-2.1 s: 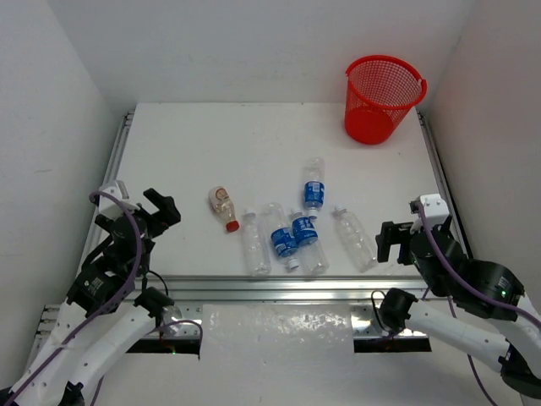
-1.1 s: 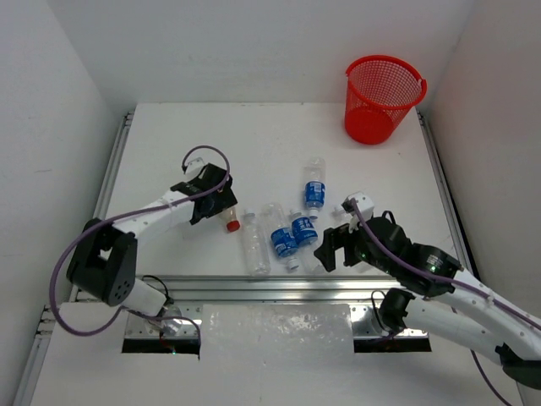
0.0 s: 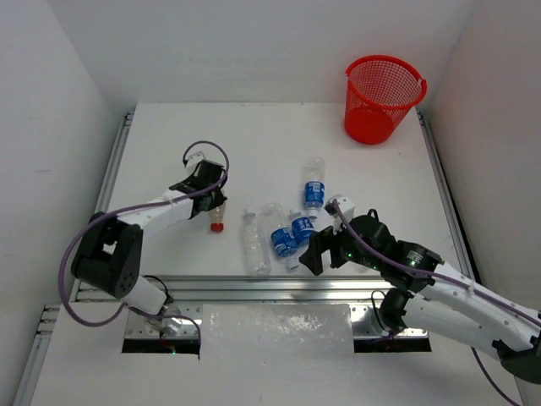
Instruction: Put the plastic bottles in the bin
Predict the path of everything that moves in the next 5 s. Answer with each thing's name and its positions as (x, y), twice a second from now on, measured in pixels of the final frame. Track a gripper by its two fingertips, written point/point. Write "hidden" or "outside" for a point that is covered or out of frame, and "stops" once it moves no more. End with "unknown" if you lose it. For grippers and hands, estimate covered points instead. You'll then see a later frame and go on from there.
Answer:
small bottle with red cap: (217, 207) (219, 213) (224, 214) (223, 213) (232, 209) (247, 218) (254, 229) (268, 209) (338, 124) (382, 67) (371, 99)
robot's left gripper: (218, 200)/(218, 200) (208, 212)/(220, 208) (211, 214)/(231, 208) (221, 215)/(229, 213) (227, 195)/(234, 193) (257, 220)/(260, 224) (265, 229)/(264, 236) (256, 199)/(268, 208) (190, 207)/(216, 200) (190, 214)/(216, 207) (211, 220)/(236, 210)
robot's right gripper: (300, 258)/(324, 244) (293, 259)/(315, 244) (293, 259)/(316, 244) (293, 260)/(316, 244) (275, 256)/(294, 239) (267, 199)/(281, 187) (256, 220)/(258, 212) (268, 200)/(272, 194) (345, 112)/(356, 114) (393, 30)/(407, 34) (371, 57)/(403, 61)

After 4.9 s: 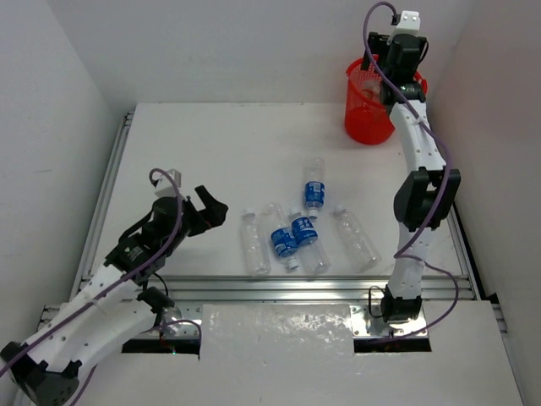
small bottle with red cap: (372, 91) (369, 123) stops
clear unlabelled bottle: (255, 243) (255, 243) (254, 240) (237, 219) (260, 208) (302, 173) (344, 129) (375, 112) (371, 110) stops
bottle with blue label: (281, 236) (281, 236) (281, 236) (281, 236) (281, 236) (281, 236) (281, 236) (281, 236) (281, 236) (281, 236) (269, 239)
robot's left gripper: (202, 217)/(227, 208) (241, 242)/(267, 234) (248, 254)/(271, 247) (235, 243)/(245, 240) (264, 225)/(270, 230) (254, 209)/(276, 214) (184, 220)/(214, 213) (202, 224)/(233, 219) (258, 228)/(286, 221) (268, 237)/(292, 229) (263, 245)/(276, 239)
robot's right gripper: (372, 52)/(403, 55) (340, 126)/(374, 125) (324, 172)/(351, 170) (283, 201)/(299, 194) (264, 210)/(265, 196) (276, 183)/(279, 177) (374, 44)/(388, 48) (375, 59)/(403, 66) (391, 53)/(427, 59) (352, 148)/(379, 153) (329, 158)/(354, 158)

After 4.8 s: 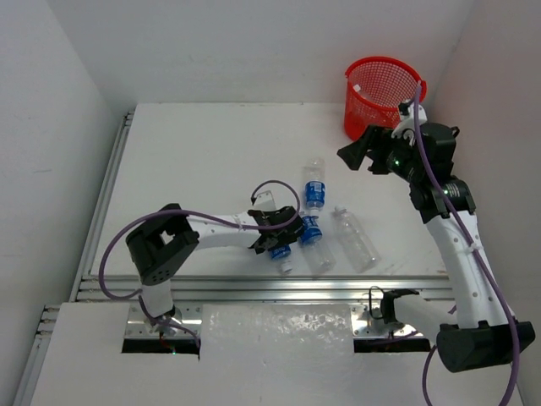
bottle with blue label: (277, 239) (257, 238) (265, 229) (296, 180) (361, 89) (379, 76) (384, 100) (388, 112) stops
bottle with blue label: (314, 242) (313, 241) (309, 242) (303, 244) (302, 246) (308, 243) (309, 243) (308, 243) (302, 243) (258, 223) (266, 204)
robot's left gripper: (270, 244)/(288, 237) (247, 239)/(262, 237) (268, 228)/(277, 236) (255, 218)/(277, 228) (210, 229)/(240, 224) (210, 232)/(240, 227) (236, 235)/(266, 231) (288, 233)/(316, 221) (291, 261)/(314, 252) (246, 242)/(260, 239) (268, 212)/(277, 217)
robot's right gripper: (341, 151)/(366, 153) (295, 191)/(309, 187) (266, 220)/(270, 206) (264, 199)/(270, 193) (377, 48)/(391, 51) (379, 52)/(395, 55) (387, 31)/(419, 39) (351, 131)/(383, 135) (349, 152)/(380, 156) (293, 187)/(310, 182) (267, 202)/(272, 190)

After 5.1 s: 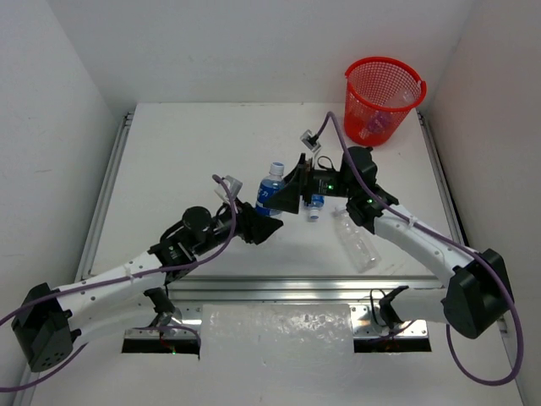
bottle with blue label: (269, 201) (296, 173) (365, 88) (377, 77) (377, 91) stops
bottle with blue label: (314, 188) (314, 188) (314, 188) (314, 188) (314, 188) (314, 188) (314, 188) (280, 192) (286, 204) (303, 178) (363, 88)
robot's left gripper: (273, 215)/(281, 221) (245, 195)/(271, 195) (211, 226)/(240, 226) (214, 226)/(242, 228) (215, 227)/(244, 229) (269, 214)/(296, 216) (306, 195)/(330, 198) (284, 198)/(293, 198) (285, 221)/(290, 227) (267, 198)/(289, 202) (201, 210)/(230, 209)
robot's right gripper: (264, 202)/(270, 190) (277, 170)/(285, 166) (384, 49)/(398, 54) (382, 55)/(396, 59) (380, 41)/(411, 49) (368, 101)/(401, 107) (358, 176)/(388, 178) (336, 187)/(361, 185) (290, 188)/(299, 180) (295, 165)/(304, 162) (383, 50)/(399, 58)

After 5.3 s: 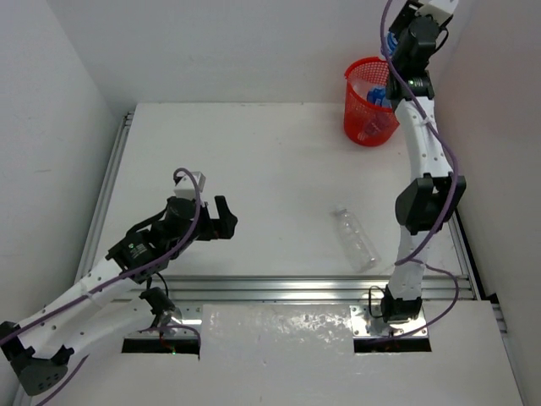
bottle with blue label: (401, 31) (394, 72) hidden (395, 100) stops
clear unlabelled bottle: (356, 239) (356, 239) (356, 239) (356, 239) (356, 239) (349, 224) (367, 135) (390, 48) (385, 52) (386, 69) (388, 91)
robot's left gripper: (206, 218)/(235, 218) (206, 219)/(235, 220) (206, 218)/(235, 219) (191, 218)/(221, 213) (192, 218)/(221, 213) (195, 217)/(224, 214) (195, 216)/(224, 214) (198, 216)/(227, 215) (200, 216)/(227, 216) (203, 216)/(230, 217) (199, 214)/(226, 214)
robot's right gripper: (411, 8)/(429, 16) (392, 30)/(422, 39) (393, 11)/(426, 21) (342, 126)/(376, 122) (341, 225)/(367, 218) (342, 230)/(353, 226) (326, 121)/(338, 118) (388, 32)/(401, 36) (385, 19)/(398, 21) (376, 45)/(405, 48) (386, 17)/(419, 23)

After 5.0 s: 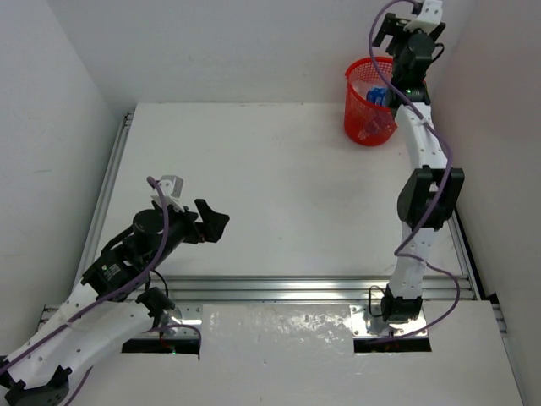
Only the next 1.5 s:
robot's left gripper: (201, 215)/(228, 216) (168, 212)/(197, 201) (156, 208)/(186, 195) unknown
robot's right gripper: (385, 20)/(418, 26) (363, 122)/(397, 124) (365, 205)/(398, 203) unknown

